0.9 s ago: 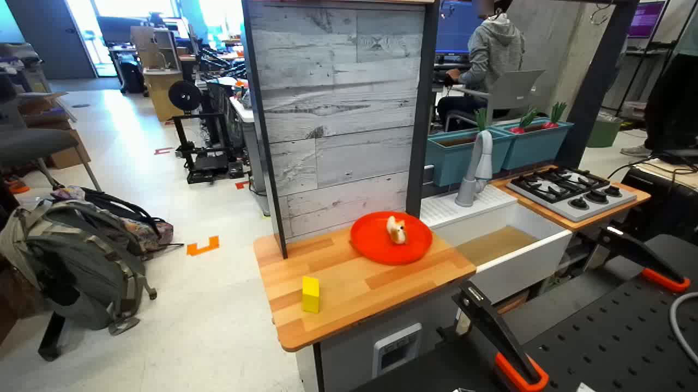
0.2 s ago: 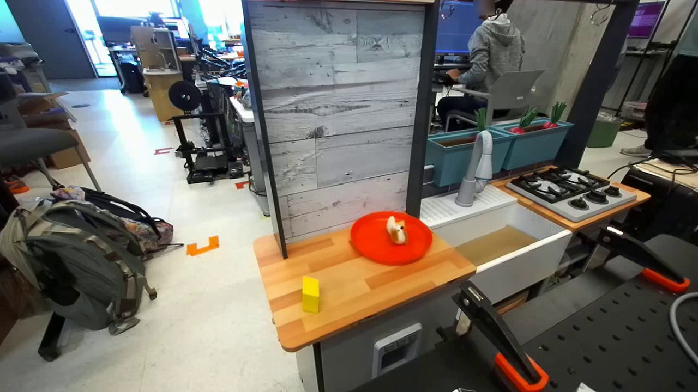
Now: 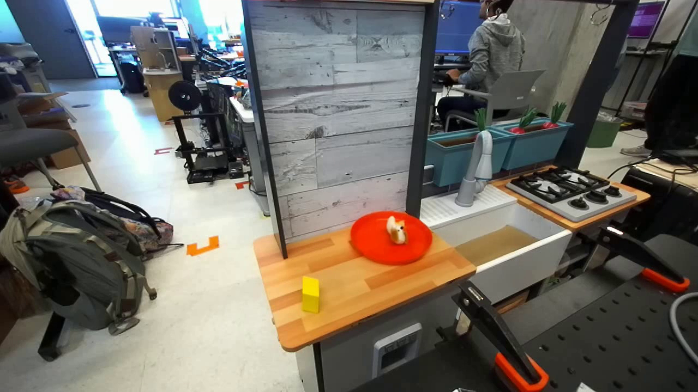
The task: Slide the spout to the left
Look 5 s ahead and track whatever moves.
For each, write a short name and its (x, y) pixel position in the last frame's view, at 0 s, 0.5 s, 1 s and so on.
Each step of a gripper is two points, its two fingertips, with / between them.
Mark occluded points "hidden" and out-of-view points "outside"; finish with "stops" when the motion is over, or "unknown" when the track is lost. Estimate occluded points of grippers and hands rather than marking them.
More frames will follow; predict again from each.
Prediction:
grey faucet spout: (480, 161) (480, 161) (480, 161) (480, 161) (480, 161) (480, 161) (480, 161) (480, 161) (480, 161) (470, 159) (464, 158)
gripper: outside (566, 26)/(510, 22) (535, 93)/(487, 87) (525, 106)/(480, 102) (517, 115)/(473, 110) (503, 140)/(463, 136) (500, 155)/(471, 152) (490, 158)/(481, 158) (489, 158)/(480, 157) (472, 157)/(463, 155) (460, 155)/(452, 151)

